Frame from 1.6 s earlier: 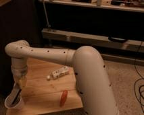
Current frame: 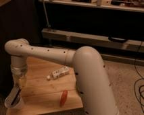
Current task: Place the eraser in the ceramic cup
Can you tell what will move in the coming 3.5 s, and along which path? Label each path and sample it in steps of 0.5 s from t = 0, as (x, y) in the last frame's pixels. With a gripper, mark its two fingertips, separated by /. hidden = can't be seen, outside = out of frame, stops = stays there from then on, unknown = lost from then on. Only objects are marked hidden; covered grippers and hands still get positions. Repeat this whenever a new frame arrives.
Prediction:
gray and black eraser: (15, 95) (15, 95) (14, 95) (12, 96) (10, 97) (15, 92) (15, 92) (14, 94)
robot's right gripper: (20, 86)/(21, 87) (20, 86)/(21, 87) (20, 87)/(21, 88) (18, 87)/(19, 88) (16, 89)/(17, 89) (20, 85)/(21, 86) (20, 84)/(23, 86) (15, 82)/(24, 90)

